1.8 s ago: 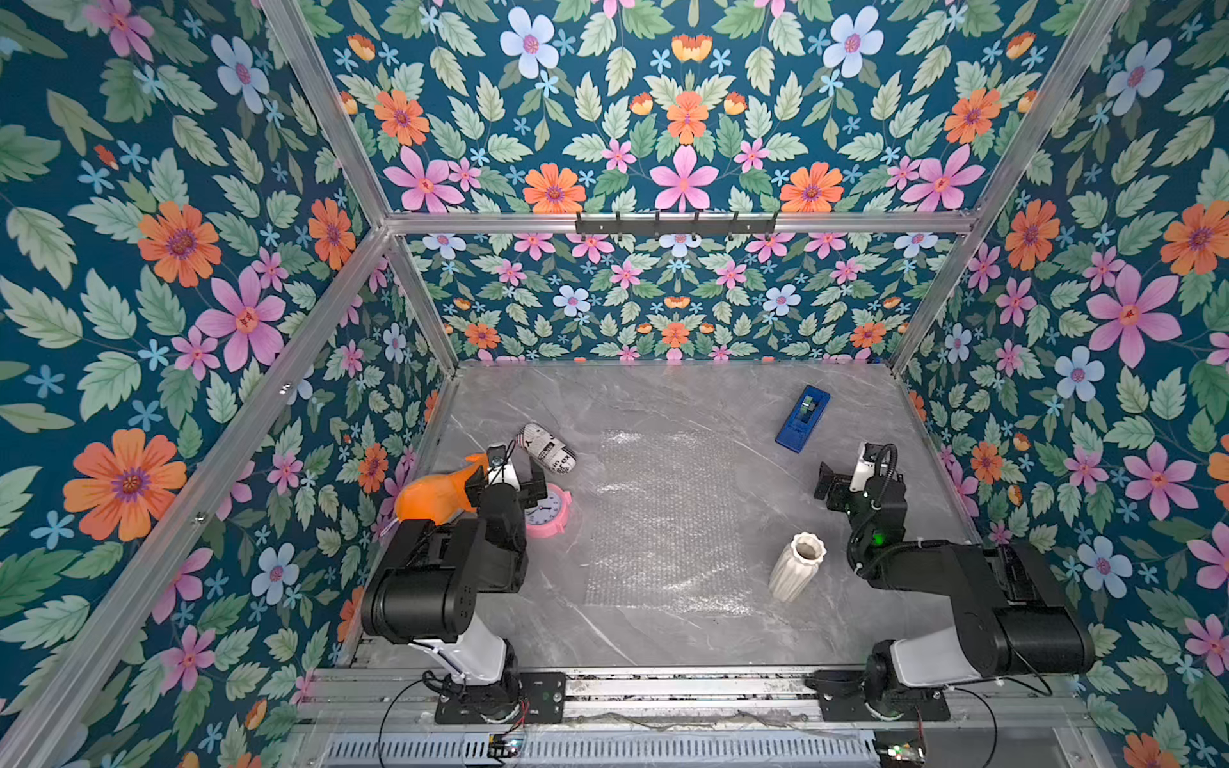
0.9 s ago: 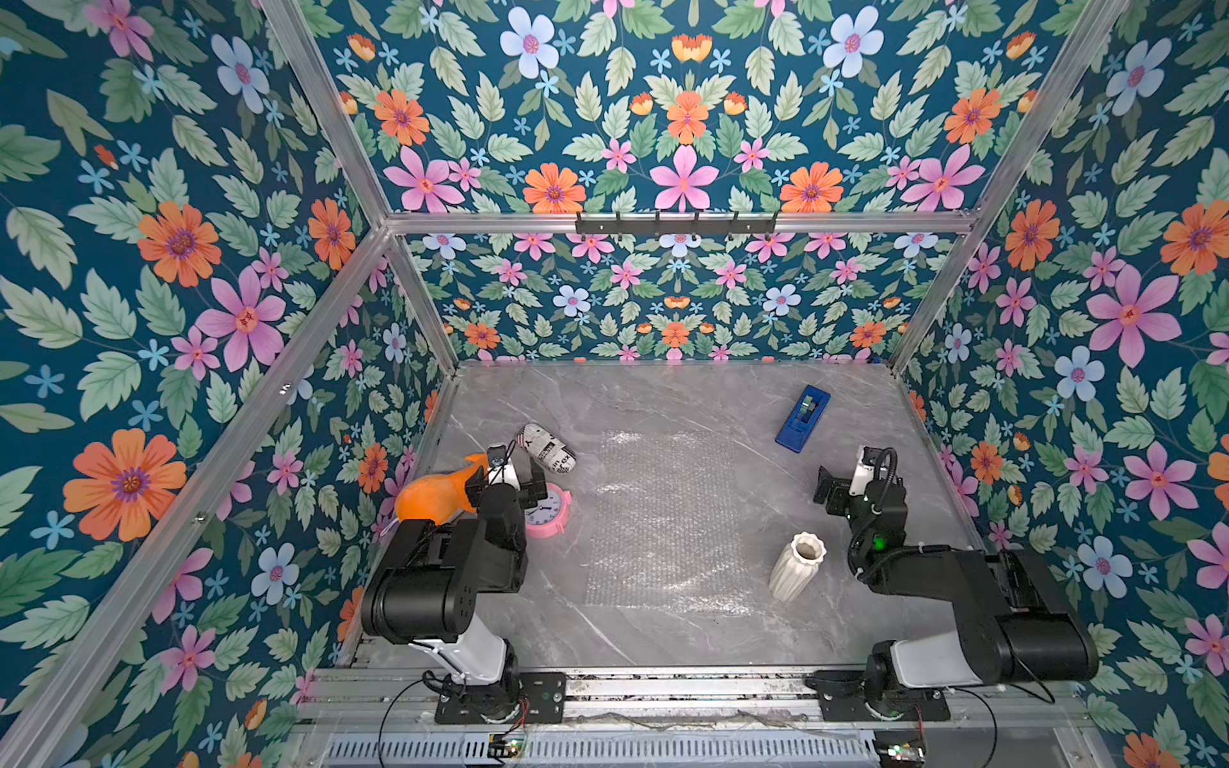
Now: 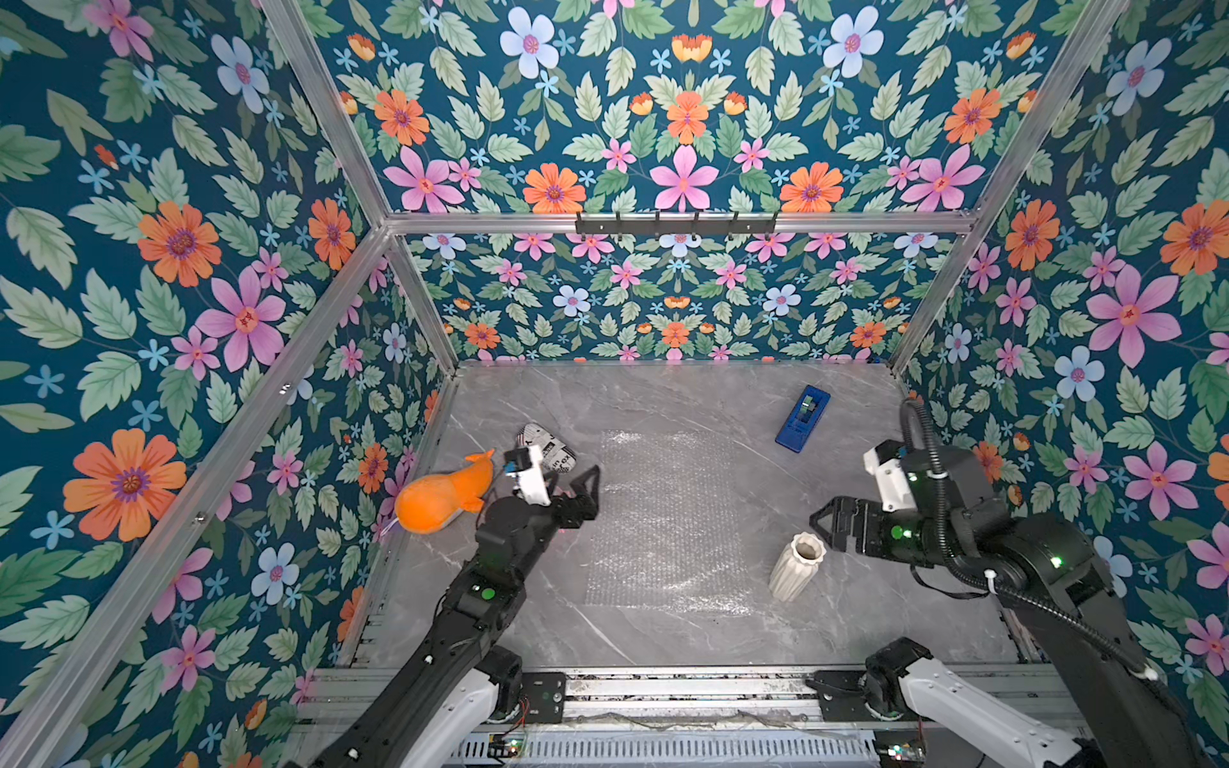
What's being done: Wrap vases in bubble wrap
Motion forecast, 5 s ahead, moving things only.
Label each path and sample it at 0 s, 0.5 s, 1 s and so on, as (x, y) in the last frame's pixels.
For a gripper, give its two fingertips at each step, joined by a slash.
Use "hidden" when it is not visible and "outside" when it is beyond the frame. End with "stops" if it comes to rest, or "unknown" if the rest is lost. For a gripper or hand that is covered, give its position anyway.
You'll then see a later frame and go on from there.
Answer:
white ribbed vase: (797, 566) (797, 566) (797, 566) (796, 564) (773, 539) (737, 507) (726, 509) (720, 542) (704, 558) (686, 564) (682, 566)
robot's left gripper: (556, 471)/(596, 468) (601, 501)/(642, 508) (602, 504)/(641, 513) (611, 505)/(647, 517) (635, 479)/(674, 511) (687, 484)/(709, 546) (688, 482)/(703, 529) (690, 510)/(697, 547) (657, 567)/(654, 601) (655, 549)/(655, 582) (651, 554)/(652, 586)
robot's right gripper: (811, 519)/(862, 529) (788, 560)/(845, 569) (778, 566)/(829, 574) (776, 564)/(813, 571) (780, 542)/(810, 549) (740, 511)/(754, 511) (723, 514)/(733, 512) (728, 512)/(747, 508) (776, 531)/(813, 525) (751, 551)/(786, 530) (744, 580)/(767, 530)

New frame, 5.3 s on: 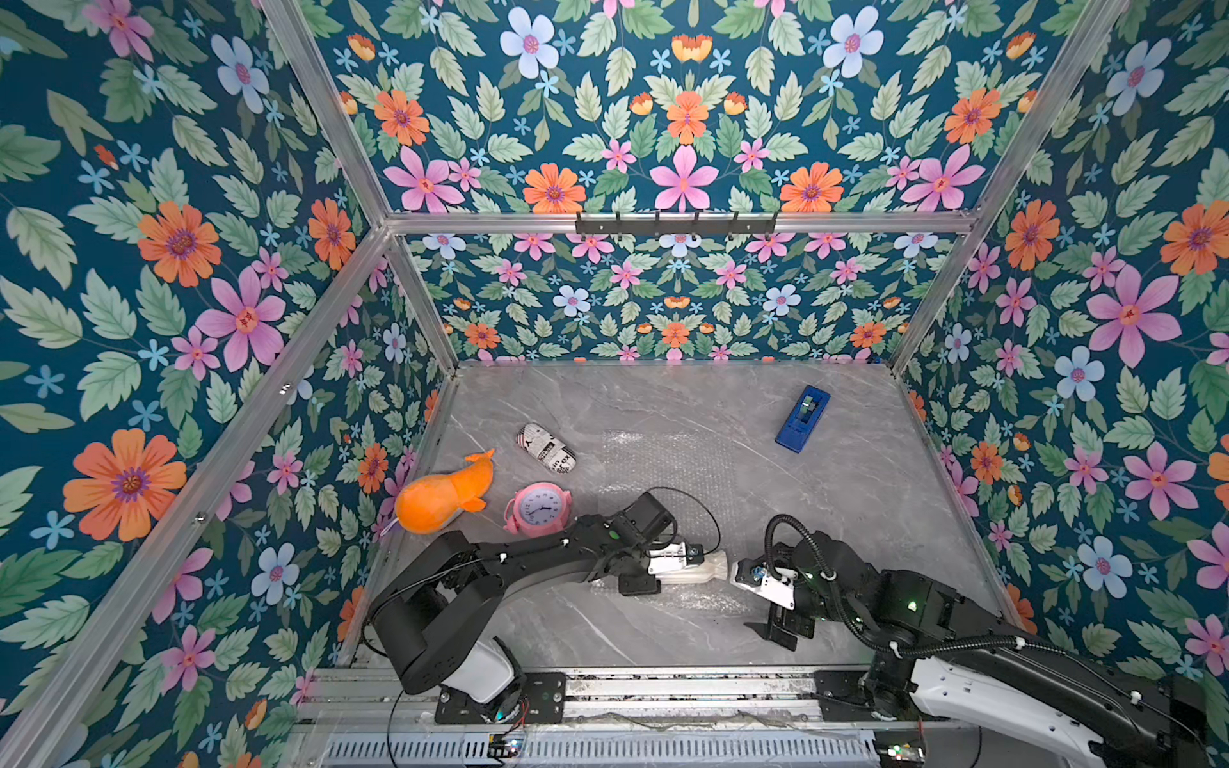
white ribbed vase: (682, 566) (670, 566) (664, 565) (655, 567) (655, 572) (655, 563) (657, 545) (658, 536) (658, 529) (664, 523) (670, 520)
clear bubble wrap sheet: (676, 522) (672, 522) (669, 522) (664, 522) (663, 520) (663, 516) (663, 509) stops
robot's left gripper: (653, 554)/(654, 586) (640, 547)/(645, 592) (631, 534)/(638, 581) (618, 521)/(628, 567) (607, 508)/(619, 552) (604, 504)/(615, 549) (617, 502)/(627, 544) (624, 504)/(628, 546) (630, 512)/(635, 555) (634, 515)/(638, 559) (645, 521)/(643, 564)
robot's right gripper: (746, 624)/(756, 566) (737, 627)/(742, 568) (720, 635)/(720, 591) (692, 629)/(690, 597) (677, 612)/(677, 599) (672, 583)/(672, 582) (679, 557)/(679, 556) (677, 531)/(677, 530) (666, 516)/(666, 515) (661, 495)/(662, 494) (671, 503)/(671, 502)

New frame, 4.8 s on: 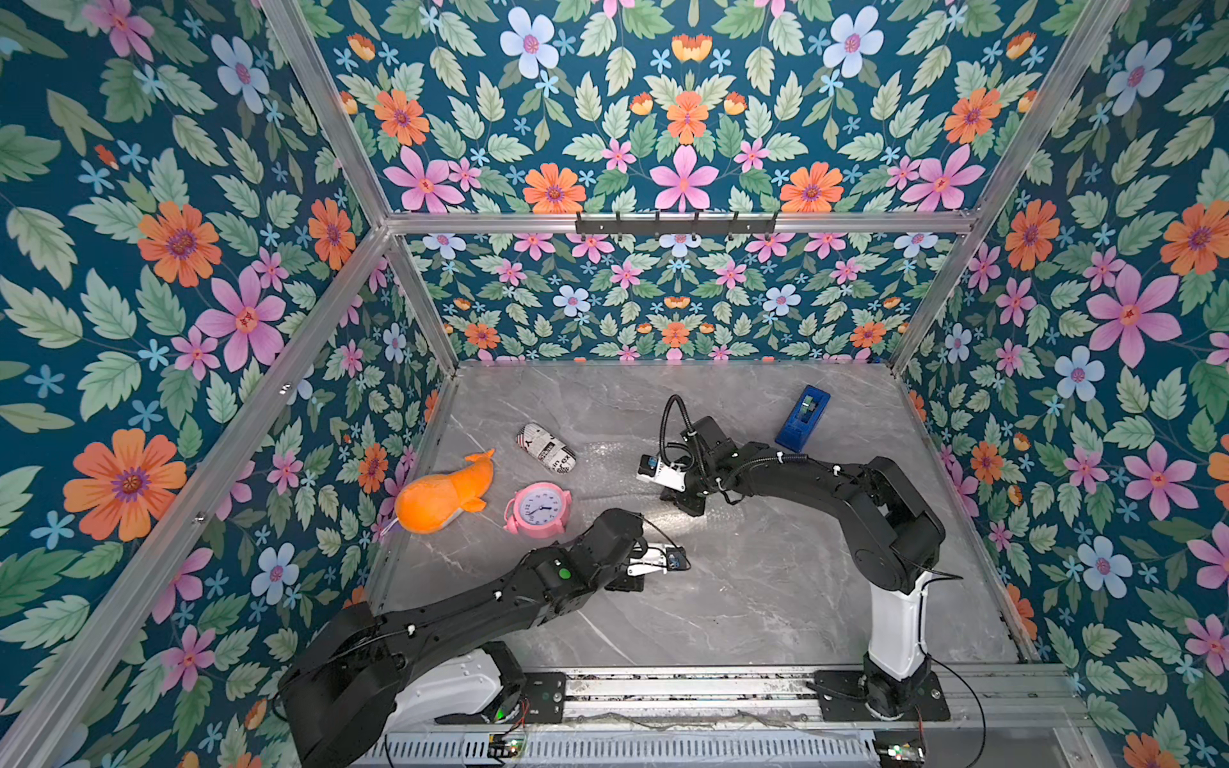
white ribbed vase: (668, 520) (672, 520) (675, 525) (679, 531) (683, 535) (687, 536) (688, 536) (688, 536) (684, 546) (675, 571) (666, 586)
clear bubble wrap sheet: (666, 503) (672, 511) (675, 517) (681, 525) (685, 528) (690, 528) (693, 528) (692, 529) (688, 537) (679, 554) (672, 564)
robot's left gripper: (641, 519)/(642, 563) (640, 514)/(638, 555) (645, 504)/(636, 541) (659, 498)/(646, 530) (672, 515)/(656, 547) (680, 526)/(670, 556) (685, 531)/(684, 562) (689, 540)/(692, 565) (694, 552)/(697, 573) (688, 595)/(696, 602) (671, 589)/(679, 604)
robot's right gripper: (663, 498)/(664, 497) (674, 508)/(674, 507) (676, 516)/(676, 515) (678, 520)/(678, 519) (680, 521)/(681, 513) (700, 477)/(707, 453) (747, 462)/(766, 429) (737, 542)/(745, 496) (735, 579)/(731, 534) (724, 588)/(717, 545) (720, 598)/(715, 552)

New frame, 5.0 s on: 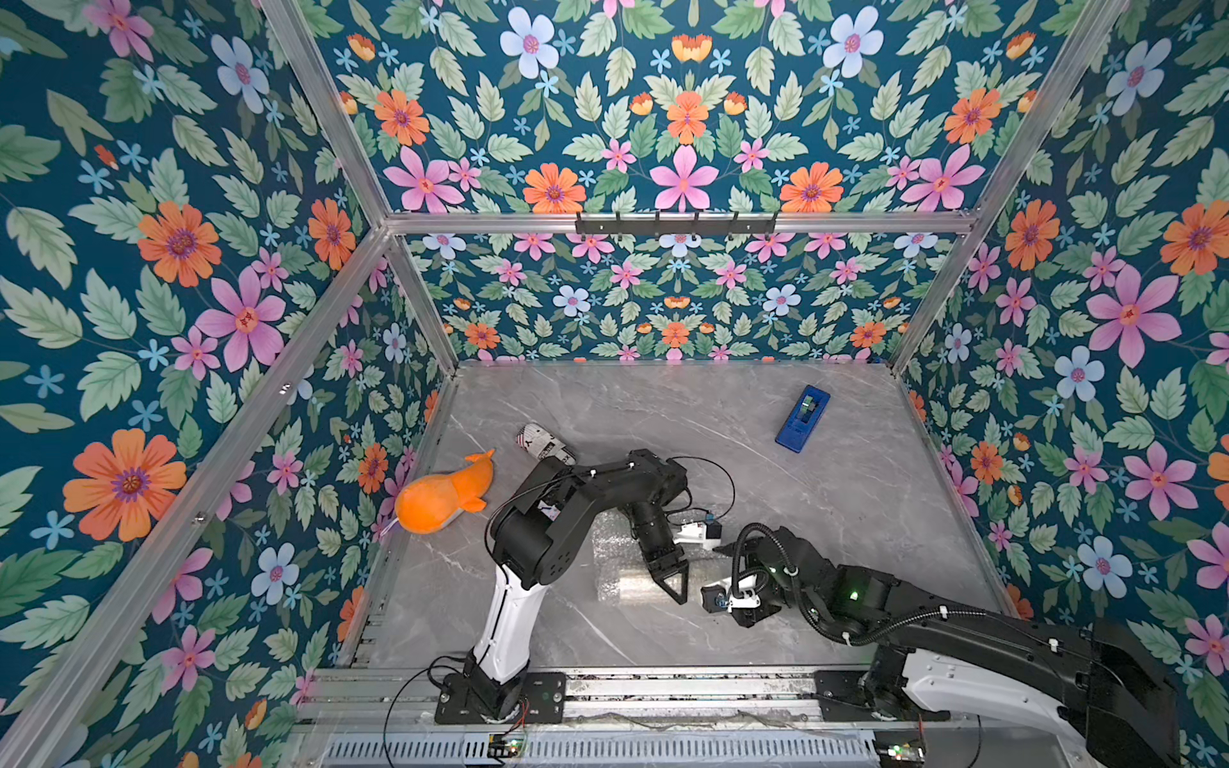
white ribbed vase: (666, 586) (663, 582) (663, 582) (663, 577) (668, 561) (674, 560) (686, 554) (696, 566) stops
clear bubble wrap sheet: (672, 564) (669, 564) (668, 564) (668, 561) (675, 551) (682, 549) (695, 550) (703, 553) stops
robot's left gripper: (671, 589)/(679, 604) (668, 581)/(676, 599) (668, 581)/(676, 599) (668, 578)/(676, 597) (662, 533)/(673, 573) (636, 464)/(656, 510) (632, 472)/(650, 513) (665, 529)/(671, 574) (679, 537)/(684, 583) (663, 535)/(672, 581) (666, 557)/(671, 601)
robot's right gripper: (720, 598)/(715, 552) (709, 614)/(704, 569) (692, 605)/(691, 562) (683, 591)/(683, 561) (689, 580)/(691, 550) (696, 585)/(697, 554) (709, 571)/(707, 542) (719, 592)/(713, 565) stops

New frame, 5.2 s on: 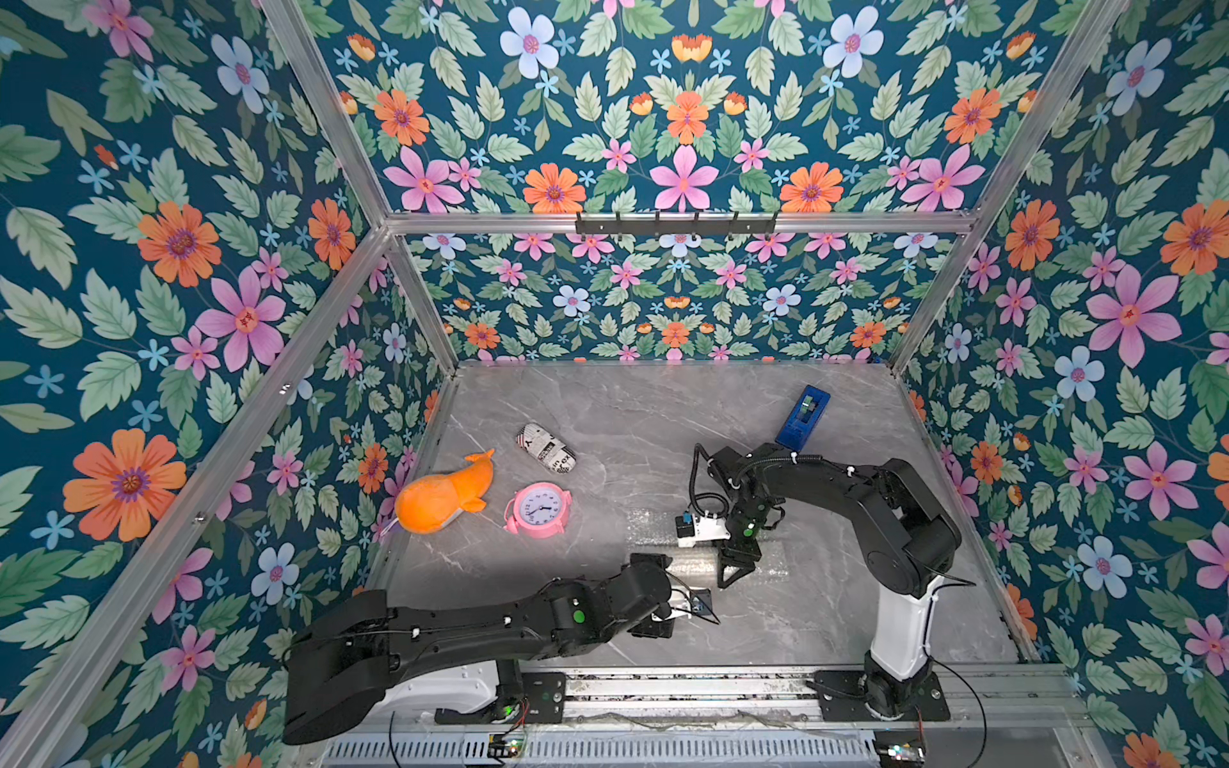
robot's left gripper: (669, 560)/(672, 606) (672, 552)/(674, 594) (674, 548)/(676, 586) (676, 550)/(677, 582) (674, 547)/(676, 580) (677, 553)/(680, 582) (677, 556)/(679, 582) (676, 558)/(679, 582) (676, 557)/(679, 579) (676, 557)/(679, 578) (669, 502)/(678, 544)
robot's right gripper: (722, 586)/(717, 565) (722, 586)/(717, 565) (722, 585)/(717, 564) (721, 576)/(714, 535) (743, 506)/(761, 461) (734, 578)/(736, 533) (719, 590)/(717, 552) (714, 589)/(712, 551) (702, 574)/(700, 534) stops

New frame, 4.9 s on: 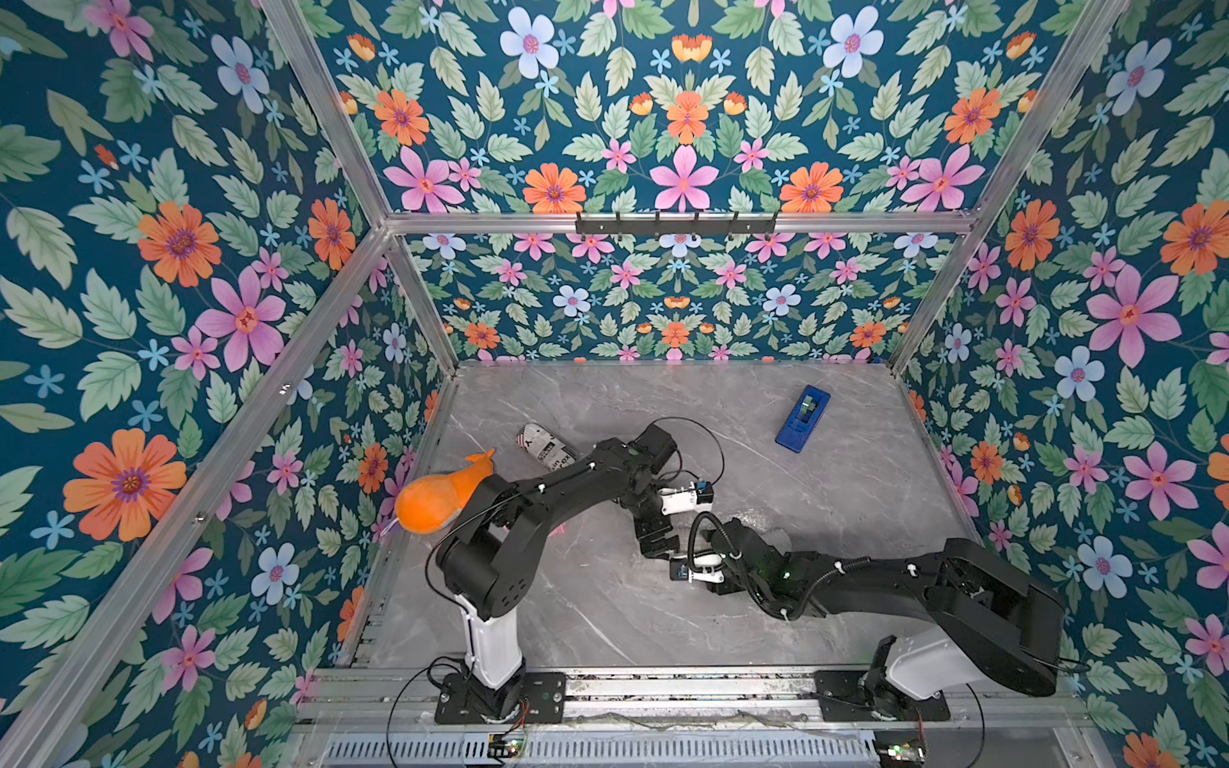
robot's left gripper: (668, 518)/(676, 558) (599, 439)/(626, 480) (640, 487)/(653, 530) (670, 539)/(666, 584) (685, 557)/(681, 602) (690, 536)/(692, 574) (692, 525)/(692, 560) (690, 522)/(687, 555) (694, 519)/(691, 542) (694, 520)/(690, 542) (683, 521)/(690, 550)
robot's right gripper: (706, 567)/(705, 537) (707, 572)/(705, 541) (706, 569)/(704, 543) (715, 582)/(711, 558) (715, 583)/(711, 559) (716, 582)/(712, 559) (713, 569)/(709, 545) (716, 569)/(710, 546) (717, 568)/(711, 547) (718, 568)/(706, 527) (763, 449)/(801, 409)

